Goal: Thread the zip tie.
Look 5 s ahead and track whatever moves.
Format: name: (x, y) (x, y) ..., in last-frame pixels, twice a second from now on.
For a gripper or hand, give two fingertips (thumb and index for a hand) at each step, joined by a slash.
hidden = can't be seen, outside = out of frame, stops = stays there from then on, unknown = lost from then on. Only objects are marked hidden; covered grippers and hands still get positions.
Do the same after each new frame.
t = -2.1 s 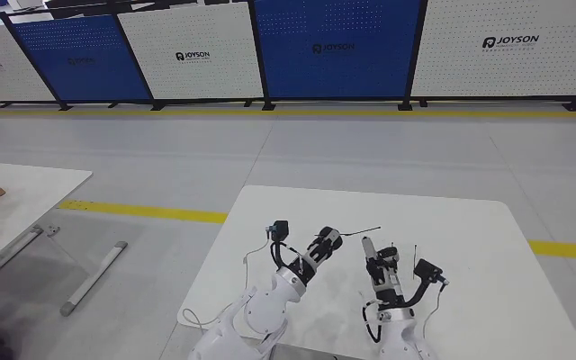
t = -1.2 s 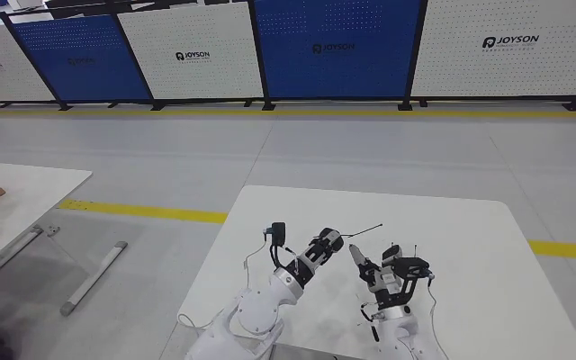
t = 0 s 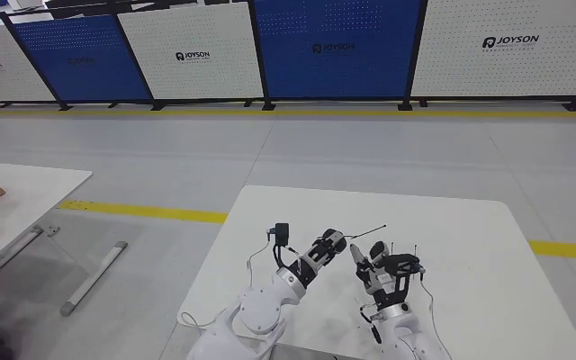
robot's right gripper: (348, 246)/(377, 244) (347, 243)/(370, 241) (349, 242)/(367, 240) (356, 239)/(358, 239) (354, 240)/(354, 240) (350, 243)/(363, 241) (340, 249)/(377, 243) (346, 250)/(383, 247) (347, 248)/(386, 247) (342, 250)/(372, 247) (343, 247)/(361, 244)

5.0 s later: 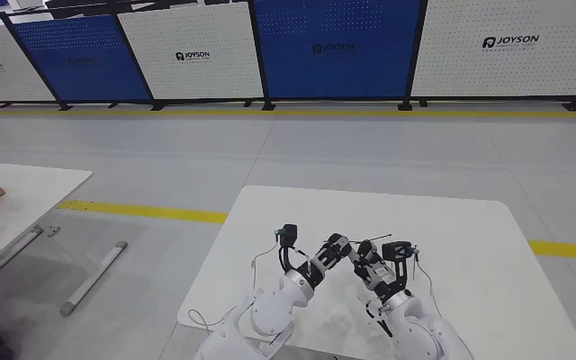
black zip tie: (358, 241) (359, 241) (359, 240) (358, 240) (357, 240) (354, 239) (354, 239) (352, 240) (350, 241) (348, 239) (339, 233)
robot's left gripper: (347, 236)/(347, 236) (347, 236)/(347, 236) (347, 236)/(347, 235) (346, 236)/(346, 236) (346, 236)/(346, 236) (347, 235)/(347, 235) (351, 235)/(351, 235) (352, 235)/(352, 235) (353, 236)/(353, 236) (353, 237)/(353, 237) (337, 223)/(337, 223)
robot's right gripper: (343, 247)/(361, 244) (345, 245)/(357, 242) (347, 243)/(355, 241) (345, 244)/(356, 242) (348, 242)/(356, 240) (352, 240)/(352, 240) (350, 241)/(350, 241) (350, 243)/(350, 243) (351, 244)/(351, 244) (350, 243)/(350, 243) (362, 241)/(391, 239)

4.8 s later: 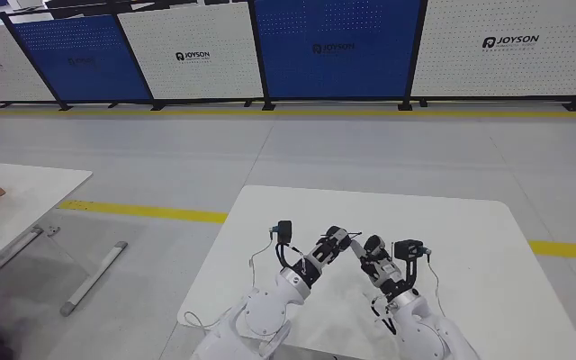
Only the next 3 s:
black zip tie: (346, 235) (330, 230) (318, 226) stops
robot's left gripper: (345, 229)/(345, 228) (321, 221)/(321, 220) (314, 221)/(314, 221) stops
robot's right gripper: (351, 241)/(367, 239) (407, 239)/(437, 245) (427, 240)/(455, 249) stops

